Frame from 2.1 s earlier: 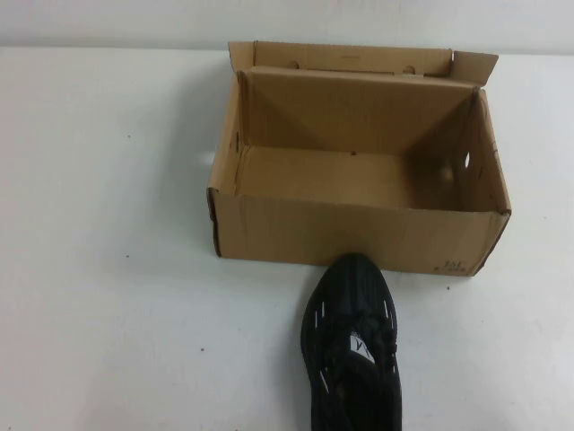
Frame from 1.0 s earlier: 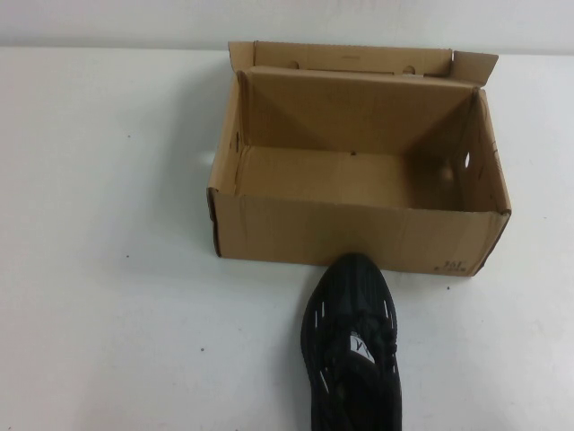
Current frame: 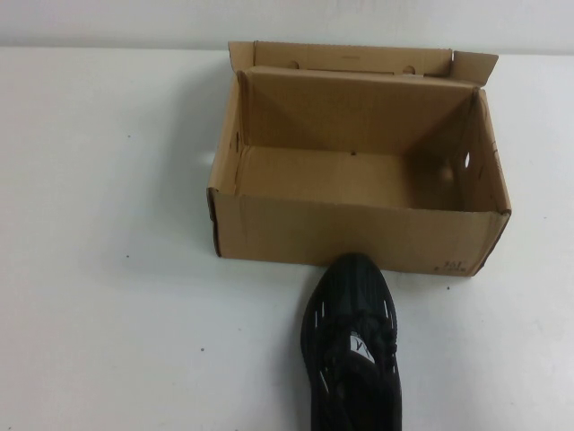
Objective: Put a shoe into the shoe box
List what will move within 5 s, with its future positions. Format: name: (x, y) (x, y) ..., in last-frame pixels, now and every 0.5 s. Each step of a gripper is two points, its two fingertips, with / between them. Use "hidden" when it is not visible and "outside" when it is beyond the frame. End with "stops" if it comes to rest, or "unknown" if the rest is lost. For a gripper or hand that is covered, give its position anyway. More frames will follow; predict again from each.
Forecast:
black sneaker: (352, 357) (352, 357) (352, 357) (352, 357) (352, 357) (352, 357) (352, 357) (351, 358) (339, 351) (294, 312) (279, 266)
robot's left gripper: outside outside outside outside outside outside outside outside outside (25, 243)/(25, 243) (34, 203)/(61, 217)
robot's right gripper: outside outside outside outside (534, 272)/(534, 272) (404, 333)/(404, 333) (358, 371)/(375, 332) (348, 377)/(361, 344) (350, 352)/(350, 350) (309, 285)/(310, 283) (305, 193)/(307, 192)

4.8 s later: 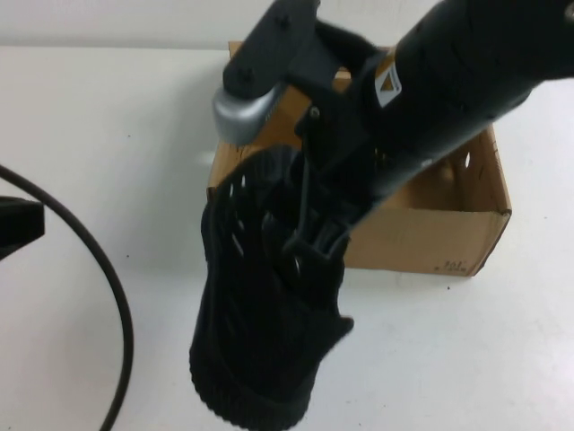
black sneaker: (267, 289) (298, 232) (266, 196) (275, 164) (262, 159) (248, 155) (240, 162) (252, 214) (256, 259) (264, 257) (260, 254)
robot's left gripper: (33, 216)/(42, 219) (72, 176)/(106, 208) (183, 174)/(216, 221) (182, 145)/(222, 185) (227, 143)/(264, 180) (237, 145)/(242, 150) (210, 125)/(213, 128) (211, 179)/(213, 184) (228, 229)/(230, 233) (234, 228)/(236, 232) (235, 212)/(237, 217)
robot's right gripper: (289, 217)/(290, 215) (333, 169)/(334, 168) (294, 133)/(295, 132) (308, 107)/(309, 107) (301, 104)/(302, 104) (293, 103)/(295, 101) (301, 33)/outside (365, 141)/(381, 91) (350, 239)/(359, 179) (316, 255)/(326, 199) (310, 225)/(311, 221)

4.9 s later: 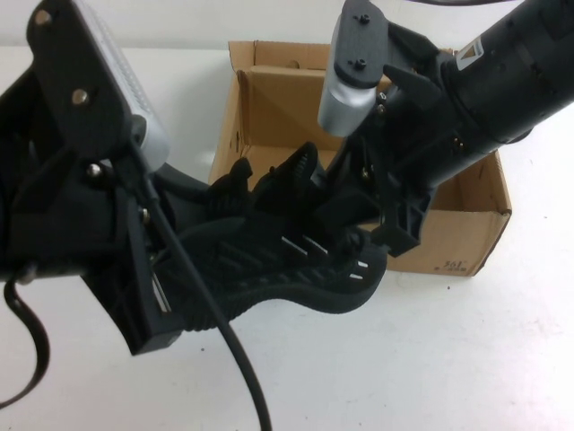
black sneaker: (262, 251) (254, 266) (363, 196) (363, 106) (348, 151) (350, 149) (349, 156) (349, 163) (348, 171) (348, 167) (346, 163)
robot's left gripper: (235, 214)/(237, 219) (215, 155)/(263, 213) (162, 91)/(233, 133) (105, 176)/(106, 176) (100, 192)/(100, 192) (100, 192)/(101, 193) (101, 193)/(102, 193) (101, 193)/(102, 193) (102, 193)/(102, 194) (40, 239)/(41, 239) (28, 255)/(29, 255)
robot's right gripper: (310, 226)/(311, 220) (311, 228)/(312, 225) (384, 174)/(386, 172) (384, 91)/(386, 89) (360, 130)/(362, 128) (361, 130)/(363, 128) (356, 125)/(358, 124) (352, 137)/(360, 130) (349, 119)/(365, 106) (387, 44)/(389, 42) outside

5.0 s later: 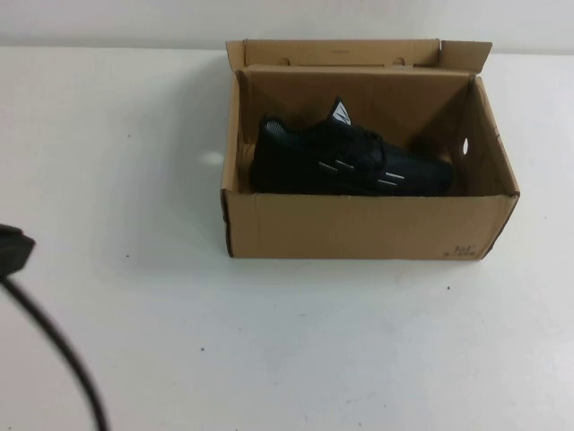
robot's left gripper: (28, 255)/(29, 255) (10, 257)/(10, 257) (60, 274)/(61, 275) (60, 273)/(60, 273) (54, 273)/(55, 273) outside outside outside stops

